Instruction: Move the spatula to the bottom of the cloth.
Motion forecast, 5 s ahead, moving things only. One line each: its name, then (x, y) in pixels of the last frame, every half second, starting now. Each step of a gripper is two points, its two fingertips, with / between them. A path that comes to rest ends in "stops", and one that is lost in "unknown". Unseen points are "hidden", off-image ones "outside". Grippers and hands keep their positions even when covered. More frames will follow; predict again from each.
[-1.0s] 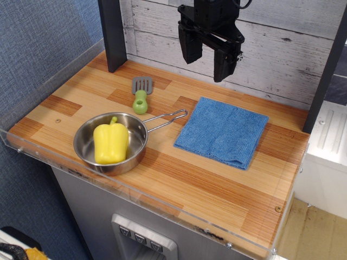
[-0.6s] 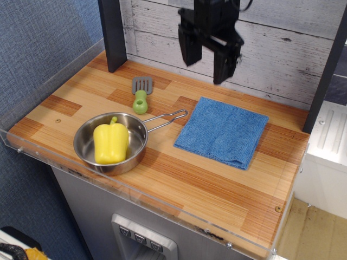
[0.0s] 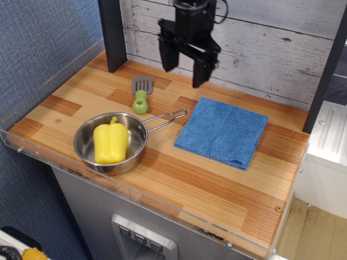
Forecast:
green-handled grey spatula: (142, 94) (142, 94) (142, 94) (143, 94) (151, 94) (157, 97) (162, 91) (176, 76) (215, 90) (235, 136) (235, 151)
black robot gripper: (169, 70)/(197, 87) (143, 75)/(175, 88) (129, 92)/(161, 106) (132, 99)/(161, 112) (139, 100)/(162, 108) (147, 102)/(160, 109) (152, 96)/(166, 103) (166, 81)/(180, 88) (204, 97)/(219, 105) (222, 144)/(236, 152) (220, 159)/(234, 168)

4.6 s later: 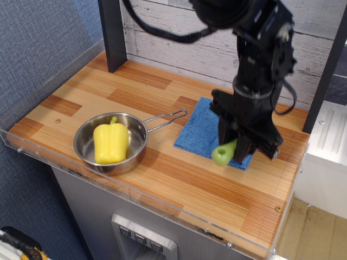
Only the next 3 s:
green-handled grey spatula: (239, 145) (234, 153) (228, 161) (223, 169) stops
black robot gripper: (225, 153)/(239, 161) (219, 161)/(233, 169) (212, 168)/(226, 177) (206, 175)/(219, 184) (196, 170)/(217, 186) (184, 152)/(215, 177) (186, 119)/(216, 144)

